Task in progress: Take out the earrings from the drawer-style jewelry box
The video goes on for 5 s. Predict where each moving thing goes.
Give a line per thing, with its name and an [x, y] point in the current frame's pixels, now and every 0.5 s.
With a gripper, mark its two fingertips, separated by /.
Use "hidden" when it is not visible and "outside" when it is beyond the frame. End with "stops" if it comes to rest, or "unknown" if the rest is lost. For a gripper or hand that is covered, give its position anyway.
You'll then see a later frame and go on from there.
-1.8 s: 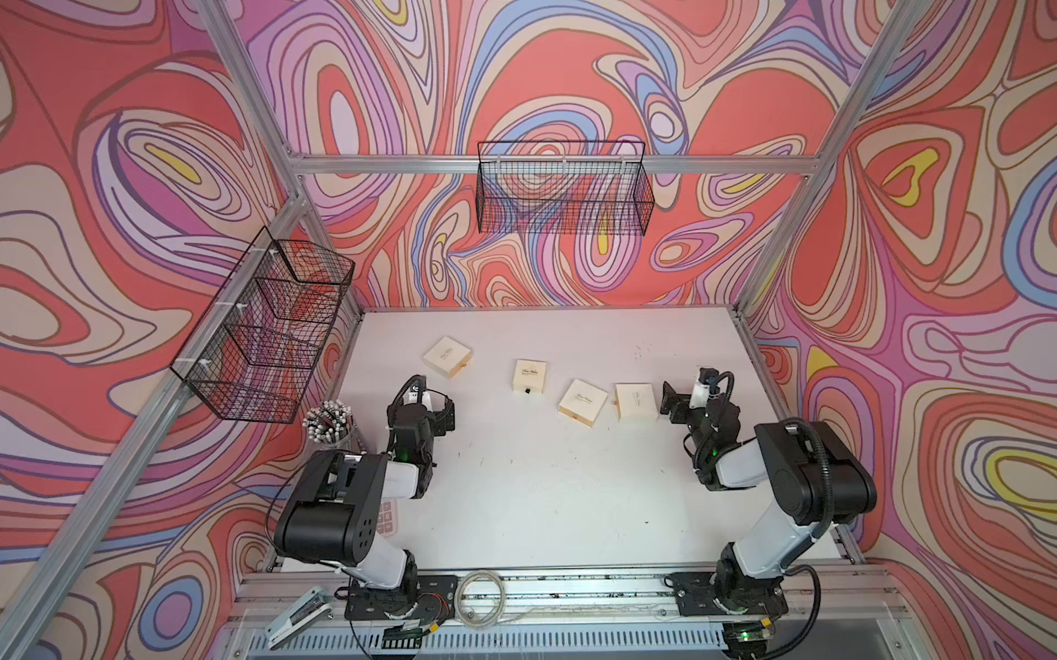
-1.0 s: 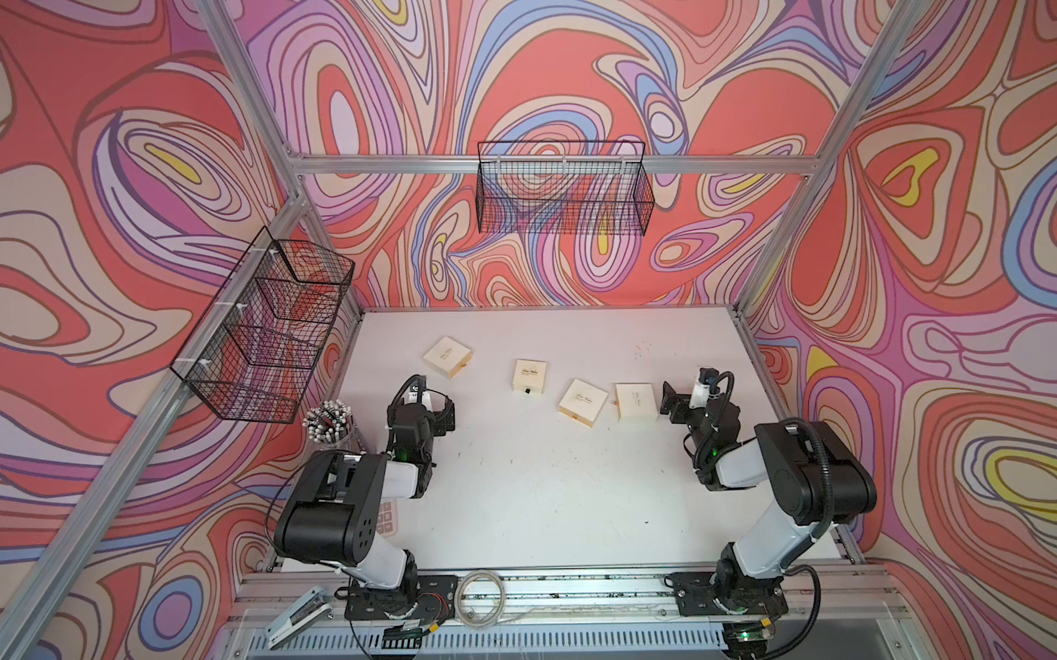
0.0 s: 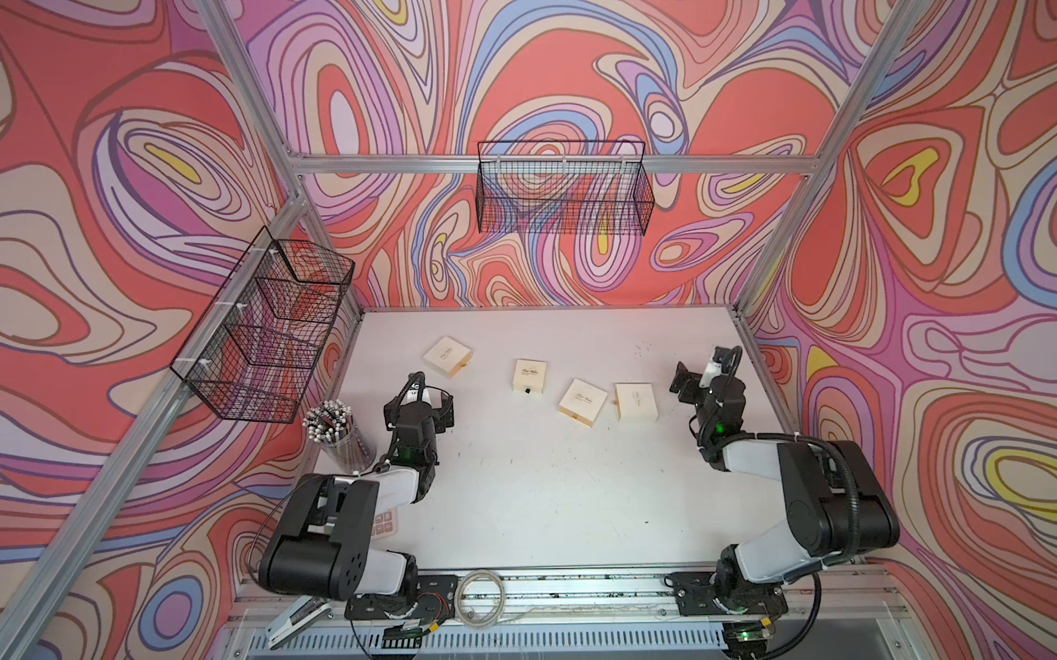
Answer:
cream drawer-style jewelry box: [636, 401] [636, 401] [636, 401] [636, 401] [636, 401] [636, 401] [636, 401] [636, 401] [633, 404] [616, 422] [601, 439]
small cream box with black pull tab: [530, 376] [530, 376] [530, 376] [530, 376] [530, 376] [529, 375] [527, 373] [513, 370] [499, 368] stops
cream square jewelry box: [583, 401] [583, 401] [583, 401] hidden hidden hidden [553, 398] hidden hidden hidden [522, 393]
left gripper: [393, 398]/[448, 394] [401, 353]/[456, 368] [528, 406]/[543, 414] [566, 404]/[578, 415] [603, 402]/[612, 416] [606, 390]/[614, 404] [587, 372]/[595, 385] [577, 376]/[589, 389] [570, 389]/[585, 402] [565, 411]/[581, 424] [559, 433]/[576, 447]
right gripper: [679, 365]/[718, 366] [690, 353]/[709, 342] [676, 376]/[695, 360] [668, 387]/[679, 369] [660, 397]/[662, 378] [657, 401]/[655, 381] [657, 401]/[654, 381] [651, 393]/[646, 375] [640, 388]/[633, 372] [620, 404]/[608, 390] [610, 420]/[596, 404]

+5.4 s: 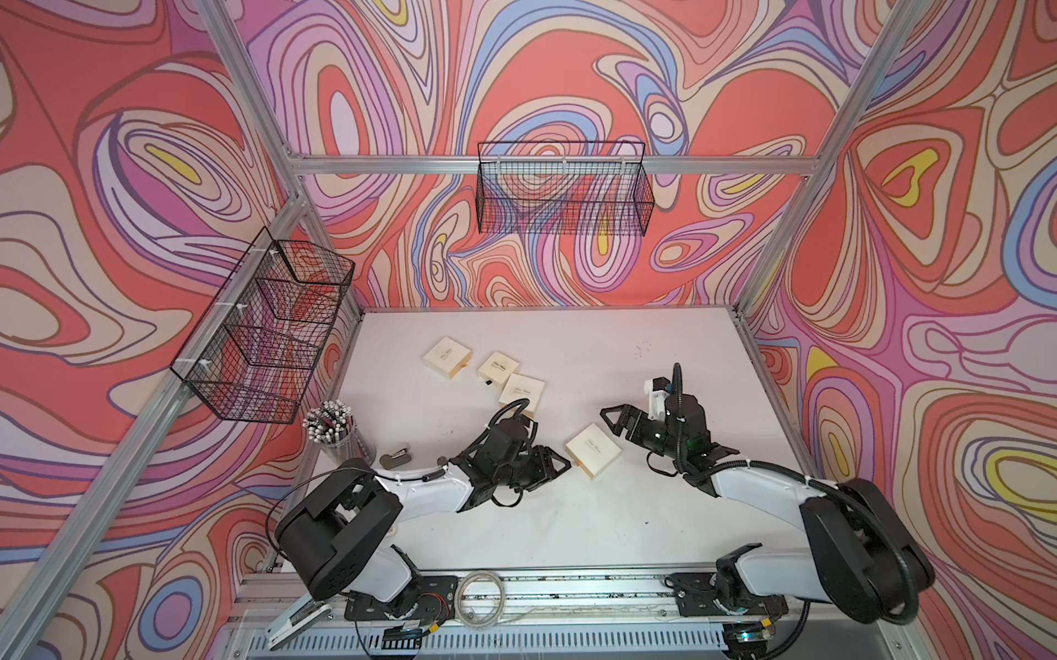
cream drawer-style jewelry box: [593, 450] [593, 450] [593, 449] [593, 447] [593, 447] [591, 449] [586, 452] [580, 456] [574, 459] stops
left gripper: [555, 450]/[571, 465] [561, 457]/[576, 470] [571, 457]/[582, 466] [576, 459]/[583, 465] [580, 460]/[583, 464] [576, 463]/[579, 466] [566, 469]/[569, 472] [554, 474]/[558, 478] [545, 479]/[548, 482] stops
right gripper: [614, 431]/[601, 411] [601, 449]/[586, 431] [598, 457]/[583, 441] [596, 459]/[581, 444] [596, 459]/[581, 444] [598, 459]/[584, 442] [599, 458]/[585, 440] [598, 456]/[584, 438] [598, 455]/[583, 437] [598, 455]/[583, 437] [596, 443]/[581, 425]

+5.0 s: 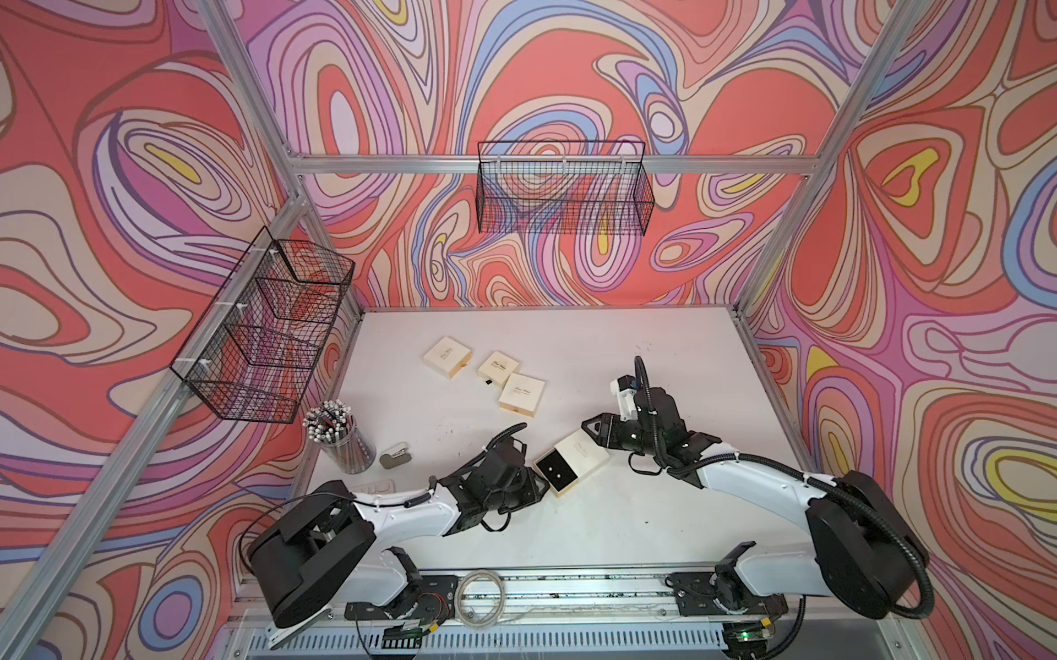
left gripper: [542, 480]/[547, 487] [533, 468]/[543, 485] [524, 472]/[530, 489] [520, 479]/[520, 495] [520, 479]/[520, 495] [520, 479]/[520, 495] [520, 479]/[520, 495] [522, 479]/[521, 494] [523, 478]/[522, 492] [527, 475]/[527, 490] [534, 473]/[535, 488]
right gripper: [596, 442]/[581, 424] [578, 448]/[567, 433] [550, 470]/[542, 459] [552, 473]/[544, 463] [552, 472]/[545, 464] [552, 470]/[547, 465] [550, 469]/[548, 467] [549, 468]/[547, 466] [547, 460]/[546, 458] [571, 439]/[570, 437] [613, 411]/[611, 408]

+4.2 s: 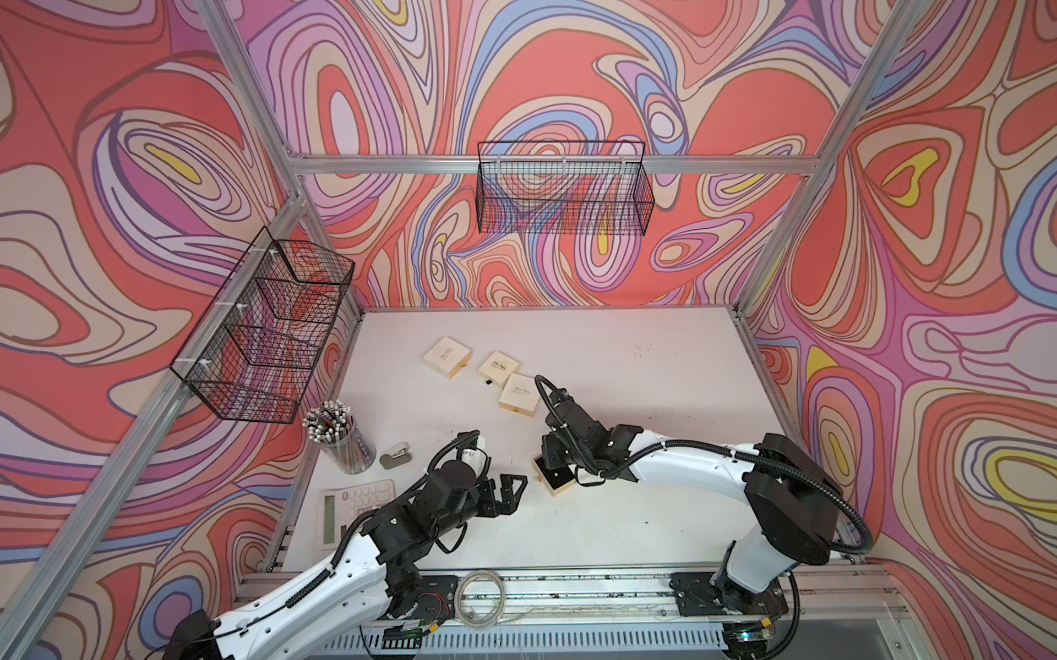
left gripper: [524, 477]/[522, 492] [530, 474]/[530, 489] [536, 472]/[538, 487] [540, 470]/[543, 485] [542, 469]/[545, 483] [542, 469]/[545, 483] [542, 469]/[545, 483] [542, 467]/[545, 482] [537, 473]/[539, 487] [530, 480]/[530, 495] [532, 484]/[532, 498]
right gripper: [547, 455]/[545, 454] [588, 427]/[586, 425] [629, 400]/[628, 397] [656, 378]/[654, 375] [661, 373]/[659, 370] [661, 374]/[659, 371] [661, 376]/[659, 370] [661, 377]/[658, 370] [633, 401]/[629, 391] [596, 432]/[591, 421] [562, 474]/[556, 462]

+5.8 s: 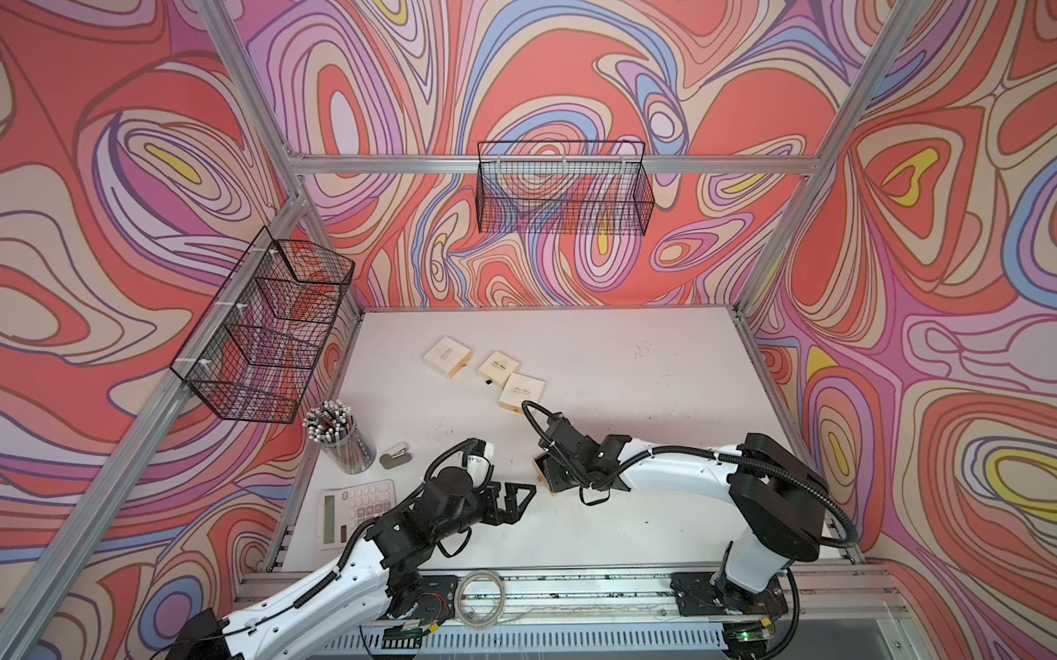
right gripper: [558, 480]/[550, 470] [558, 479]/[552, 471] [558, 478]/[554, 473] [557, 477]/[554, 474] [557, 477]/[555, 475] [556, 475]/[554, 473] [552, 468]/[551, 466] [551, 448]/[549, 446] [575, 412]/[573, 409] [624, 384]/[622, 381] [654, 381]/[652, 378]

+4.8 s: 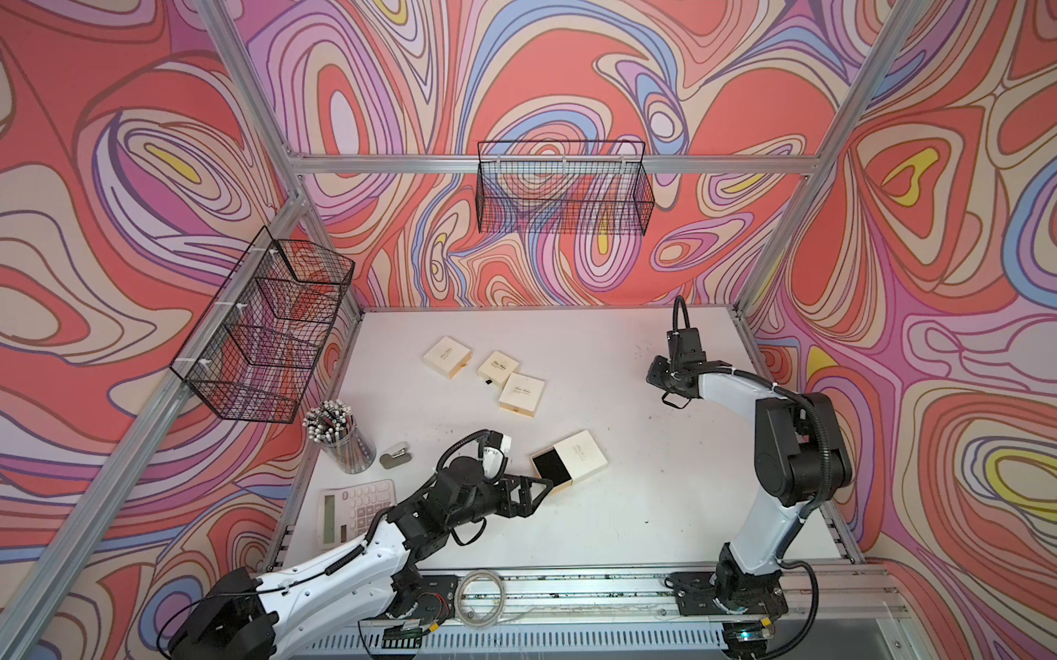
left gripper: [550, 479]/[550, 492] [552, 479]/[552, 492] [554, 479]/[554, 490] [555, 479]/[555, 490] [555, 479]/[555, 490] [555, 479]/[555, 490] [552, 479]/[552, 490] [528, 489]/[530, 496] [528, 489]/[530, 494] [538, 482]/[541, 486] [548, 478]/[551, 481]
right gripper: [649, 380]/[647, 376] [659, 383]/[657, 380] [662, 379]/[660, 375] [662, 378]/[661, 375] [664, 379]/[661, 373] [665, 380]/[662, 373] [673, 373]/[668, 365] [628, 411]/[620, 399] [599, 435]/[588, 421] [586, 443]/[572, 430] [583, 445]/[567, 432]

